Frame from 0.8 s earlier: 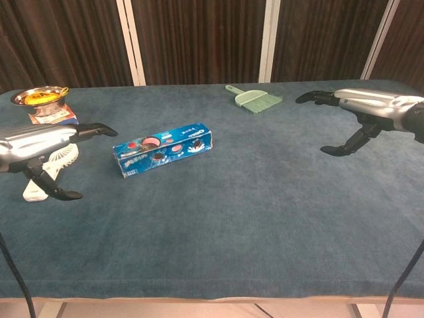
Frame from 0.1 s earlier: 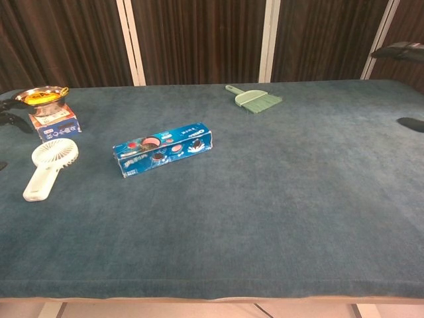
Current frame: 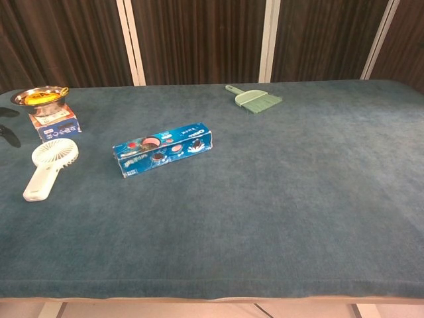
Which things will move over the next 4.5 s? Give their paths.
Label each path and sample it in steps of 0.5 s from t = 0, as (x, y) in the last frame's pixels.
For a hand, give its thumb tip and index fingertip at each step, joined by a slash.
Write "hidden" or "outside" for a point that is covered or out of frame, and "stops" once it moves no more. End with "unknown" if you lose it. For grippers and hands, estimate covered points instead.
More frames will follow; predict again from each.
left robot hand: (0, 176)/(20, 146) (38, 160)/(50, 154) (53, 161)/(60, 158) (47, 165)/(54, 163) (42, 168)/(48, 166) (40, 169)/(46, 166) (42, 171)/(49, 168) (43, 173)/(50, 169) (26, 114)/(46, 87) outside

